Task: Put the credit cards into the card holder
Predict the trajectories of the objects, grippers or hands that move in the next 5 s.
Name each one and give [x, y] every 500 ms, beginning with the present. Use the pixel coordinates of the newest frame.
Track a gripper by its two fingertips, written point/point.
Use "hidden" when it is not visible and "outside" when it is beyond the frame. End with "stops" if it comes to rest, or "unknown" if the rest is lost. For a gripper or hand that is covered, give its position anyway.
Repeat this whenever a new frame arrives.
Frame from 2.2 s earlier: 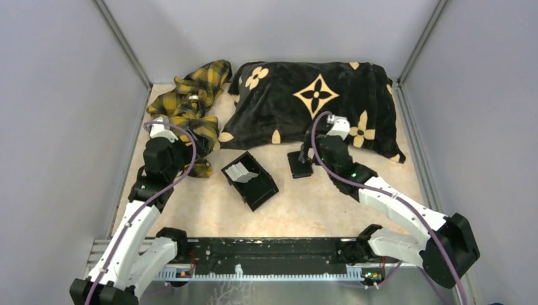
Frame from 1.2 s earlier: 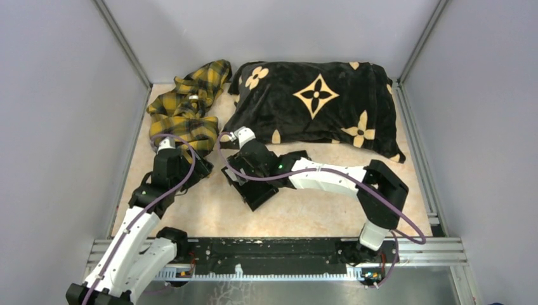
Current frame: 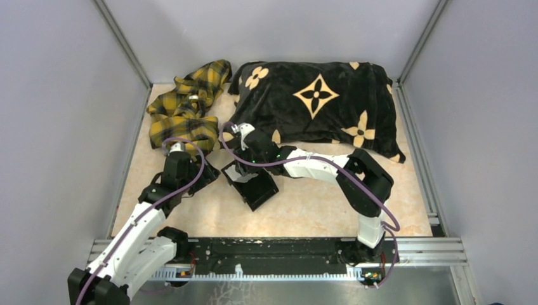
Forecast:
black credit card: hidden hidden hidden hidden hidden hidden hidden [265, 174] [266, 168] [270, 160] [275, 157]
robot's left gripper: [204, 181]/[219, 172] [205, 181]/[220, 172] [205, 181]/[220, 172] [205, 181]/[220, 172] [209, 150]/[224, 141] [232, 149]/[242, 139] [252, 163]/[260, 153] [260, 169]/[268, 160] [271, 165]/[271, 165] [275, 149]/[275, 149] [278, 148]/[278, 148]
robot's right gripper: [236, 170]/[243, 165] [237, 168]/[241, 166] [238, 168]/[241, 167] [243, 164]/[243, 164] [247, 154]/[247, 154] [260, 165]/[260, 165] [265, 170]/[265, 170] [263, 176]/[263, 176] [262, 179]/[262, 178] [274, 182]/[286, 175] [304, 154]/[315, 154]

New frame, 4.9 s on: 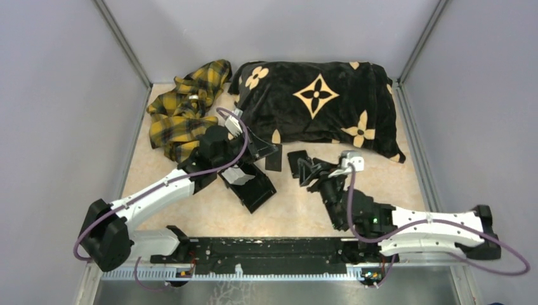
black credit card: [273, 158] [284, 155] [283, 152] [281, 150] [282, 152] [285, 154] [288, 154] [297, 152] [304, 159] hidden hidden
robot's left gripper: [277, 148]/[277, 148] [288, 146]/[288, 146] [288, 143]/[288, 143] [285, 139]/[285, 139] [286, 144]/[286, 144] [289, 146]/[289, 146] [290, 146]/[290, 144] [290, 146]/[292, 146] [287, 165]/[287, 165] [285, 165]/[285, 165] [284, 168]/[284, 168]
robot's right gripper: [300, 158]/[312, 158] [298, 151]/[307, 153] [291, 157]/[298, 159] [294, 156]/[300, 158] [287, 157]/[293, 159] [282, 154]/[283, 154] [287, 154]/[287, 154] [299, 148]/[299, 148] [306, 161]/[306, 161] [305, 162]/[305, 162] [311, 158]/[311, 158]

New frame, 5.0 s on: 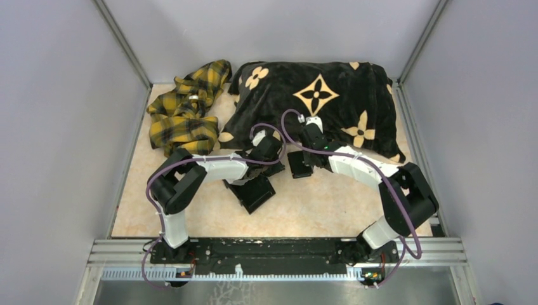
robot's left gripper: [283, 168]/[283, 168] [286, 167]/[286, 167] [289, 167]/[289, 167] [290, 167]/[290, 167] [291, 167]/[291, 167] [291, 167]/[291, 167] [292, 167]/[292, 167] [292, 167]/[292, 167] [292, 168]/[292, 168] [294, 168]/[294, 168] [300, 170]/[300, 170]

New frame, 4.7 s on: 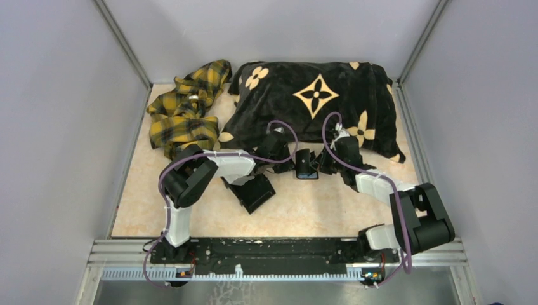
black card holder with blue lining: [307, 164] [312, 165] [314, 167] [315, 168] [317, 169] [316, 170] [315, 171] [313, 172] stops
black credit card: [314, 161] [314, 161] [313, 164] [312, 166] [311, 169] [310, 172] [309, 175] [308, 177] stops
robot's left gripper: [297, 169]/[297, 169] [303, 171]/[303, 171] [315, 170]/[315, 170] [316, 170]/[317, 170] [300, 182]/[303, 182] [286, 182]/[290, 182] [294, 177]/[299, 177] [298, 177]/[302, 178] [299, 177]/[303, 177] [305, 165]/[306, 165] [307, 155]/[307, 155]
robot's right gripper: [310, 164]/[310, 164] [308, 160]/[308, 160] [315, 159]/[315, 159] [318, 159]/[318, 159] [311, 167]/[311, 167] [310, 167]/[310, 167] [306, 172]/[306, 172] [306, 176]/[306, 176] stops

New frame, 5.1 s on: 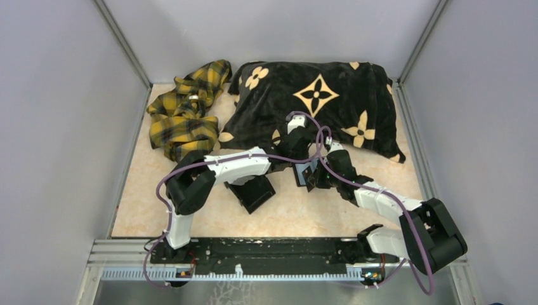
black credit card: [311, 179] [311, 179] [311, 181] [313, 181] [316, 175] [315, 169] stops
robot's left gripper: [307, 153]/[307, 153] [312, 160]/[312, 160] [311, 165]/[312, 165] [302, 169]/[303, 169] [299, 171]/[299, 171] [298, 171]/[299, 171] [298, 171]/[299, 171] [297, 171]/[298, 171] [296, 170]/[296, 170] [291, 173]/[292, 172] [287, 177]/[288, 176]
robot's right gripper: [309, 179]/[309, 179] [309, 179]/[309, 179] [310, 182]/[310, 182] [312, 180]/[312, 180] [316, 172]/[316, 172] stops

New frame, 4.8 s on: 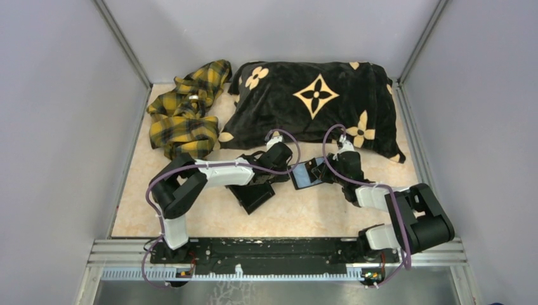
black card holder with blue lining: [309, 173] [309, 173] [310, 173] [311, 174] [311, 173] [311, 173] [310, 176] [310, 176] [310, 177] [316, 178] [318, 179]
robot's right gripper: [313, 170]/[313, 170] [312, 169]/[312, 169] [313, 171]/[313, 171] [313, 173]/[313, 173] [311, 173]/[311, 173] [308, 172]/[308, 172] [310, 177]/[310, 177] [304, 176]/[304, 176] [299, 175]/[309, 178] [306, 177]/[318, 180] [311, 177]/[321, 180]

